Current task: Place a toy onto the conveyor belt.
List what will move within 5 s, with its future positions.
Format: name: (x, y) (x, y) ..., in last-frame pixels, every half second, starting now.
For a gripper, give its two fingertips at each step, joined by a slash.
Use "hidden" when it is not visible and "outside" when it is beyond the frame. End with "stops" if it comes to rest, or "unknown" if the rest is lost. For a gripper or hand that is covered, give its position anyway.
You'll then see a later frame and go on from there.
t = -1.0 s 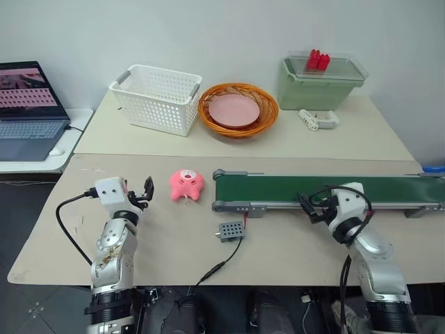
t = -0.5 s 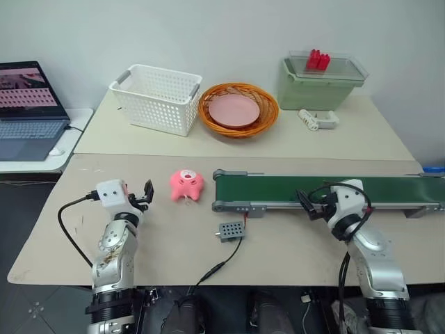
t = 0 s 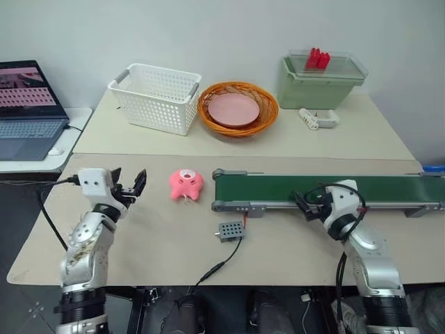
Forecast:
pink plush toy: (186, 184) (184, 185) (183, 185) (186, 184) (193, 185) (196, 186) (195, 184) (187, 170) (207, 177) (227, 183) (246, 187)
left gripper: (121, 168)/(145, 169) (149, 164)/(168, 170) (168, 164)/(183, 173) (170, 173)/(184, 183) (179, 179)/(193, 189) (183, 182)/(197, 192) (189, 184)/(194, 187) (181, 171)/(186, 173) (200, 175)/(204, 180) (219, 178)/(222, 186) (231, 177)/(234, 190)
right gripper: (293, 191)/(319, 183) (277, 193)/(294, 172) (253, 206)/(264, 175) (249, 226)/(255, 195) (252, 235)/(260, 205) (248, 239)/(255, 208) (248, 235)/(257, 206) (248, 237)/(257, 208) (257, 235)/(268, 208) (265, 233)/(279, 207) (270, 231)/(284, 206)

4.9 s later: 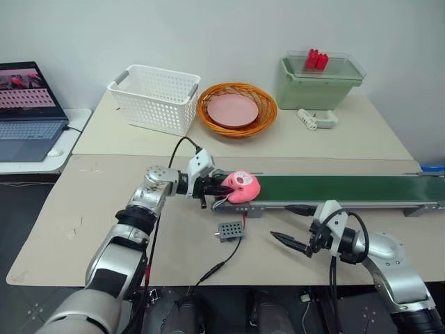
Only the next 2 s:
pink plush toy: (241, 187) (269, 186) (304, 185) (343, 184) (375, 186)
left gripper: (232, 178)/(234, 190) (229, 173)/(235, 191) (225, 167)/(235, 189) (181, 165)/(202, 175) (127, 175)/(153, 172)
right gripper: (270, 232)/(284, 207) (268, 230)/(283, 205) (267, 228)/(282, 204) (265, 223)/(280, 199) (270, 198)/(289, 175)

